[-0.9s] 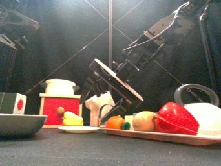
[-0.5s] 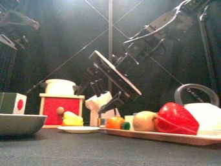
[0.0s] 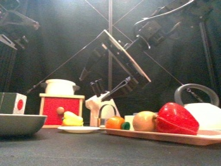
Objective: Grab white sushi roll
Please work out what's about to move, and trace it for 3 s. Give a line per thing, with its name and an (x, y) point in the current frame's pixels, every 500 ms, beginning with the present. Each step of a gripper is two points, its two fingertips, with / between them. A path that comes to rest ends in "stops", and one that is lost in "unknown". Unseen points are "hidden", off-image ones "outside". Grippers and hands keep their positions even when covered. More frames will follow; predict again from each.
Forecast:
right gripper: (80, 80)/(102, 100) (101, 79)/(122, 97) (112, 89)/(131, 101) (122, 99)/(140, 106) (133, 109)/(149, 110) (135, 116)/(147, 117) (136, 122)/(144, 123)

